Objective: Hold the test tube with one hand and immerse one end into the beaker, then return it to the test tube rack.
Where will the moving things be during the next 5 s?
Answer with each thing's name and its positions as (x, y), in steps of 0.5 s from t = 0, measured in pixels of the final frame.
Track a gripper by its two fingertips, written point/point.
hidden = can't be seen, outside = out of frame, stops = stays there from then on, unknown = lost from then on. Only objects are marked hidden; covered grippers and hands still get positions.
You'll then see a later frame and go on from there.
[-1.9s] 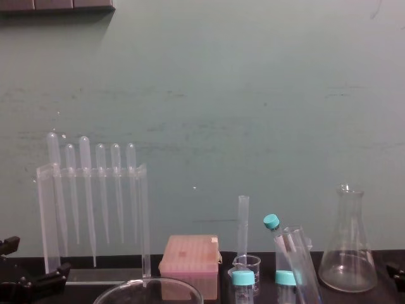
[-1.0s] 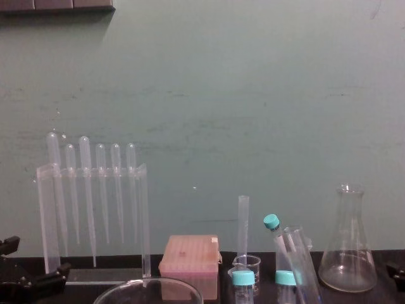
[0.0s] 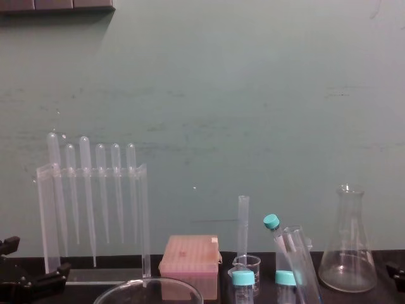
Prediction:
right gripper: (390, 269)/(404, 246) (404, 243)/(404, 223) (370, 144)/(404, 132) (289, 136)/(332, 123) (251, 175)/(293, 155) (248, 200)/(291, 177) (257, 233)/(300, 207) (258, 253)/(302, 225) (257, 269)/(301, 239) stops

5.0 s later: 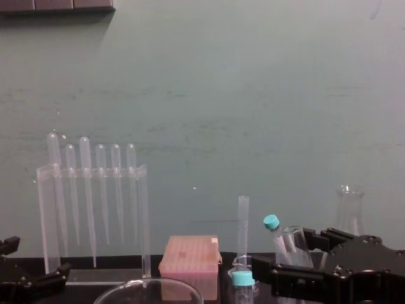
glass test tube with liquid: (310, 301) (311, 301) (312, 301) (313, 295) (315, 280) (317, 266) (312, 251) (302, 237) (297, 228) stops
right gripper: (257, 267)/(301, 237) (263, 263)/(295, 240) (269, 258)/(289, 243) (274, 247)/(286, 237) (276, 225)/(288, 217) (278, 204)/(290, 197) (274, 186)/(287, 179) (267, 169)/(281, 163) (263, 158)/(277, 152) stops

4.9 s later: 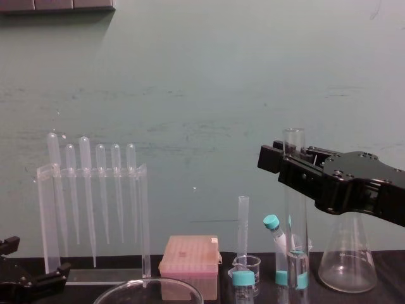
glass test tube with liquid: (297, 226) (297, 226) (270, 183) (236, 151) (171, 163) (150, 212) (150, 248) (151, 271) (153, 291) stops
right gripper: (263, 156)/(277, 151) (263, 156)/(277, 151) (239, 110)/(252, 105) (205, 76)/(219, 71) (134, 87)/(147, 81) (114, 141)/(125, 134) (115, 184)/(125, 176) (117, 211)/(127, 202) (118, 236)/(128, 227) stops

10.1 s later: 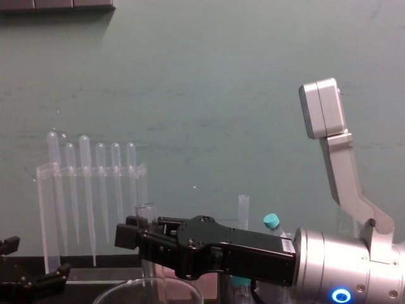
glass test tube with liquid: (154, 291) (154, 291) (154, 291) (157, 261) (162, 188) (187, 136) (286, 169) (322, 207) (318, 238) (324, 249) (325, 263)
right gripper: (120, 235)/(130, 226) (120, 235)/(130, 226) (120, 235)/(130, 226) (118, 202)/(129, 193) (116, 120)/(128, 110) (134, 60)/(148, 50) (240, 92)/(253, 83) (282, 131)/(295, 124) (279, 166)/(292, 159) (285, 178)/(297, 170) (287, 197)/(299, 189)

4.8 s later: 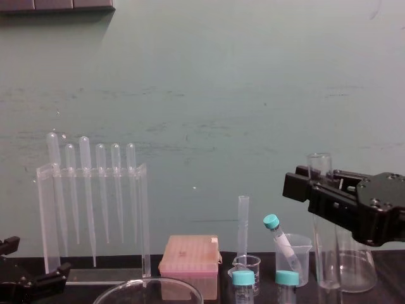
glass test tube with liquid: (327, 255) (323, 276) (320, 293) (320, 302) (316, 303) (310, 303) stops
right gripper: (288, 186)/(300, 177) (285, 214)/(296, 205) (283, 238)/(294, 230) (283, 251)/(294, 242) (281, 252)/(295, 240) (273, 256)/(298, 235) (265, 234)/(297, 206) (283, 192)/(314, 165) (381, 155)/(404, 141) outside outside

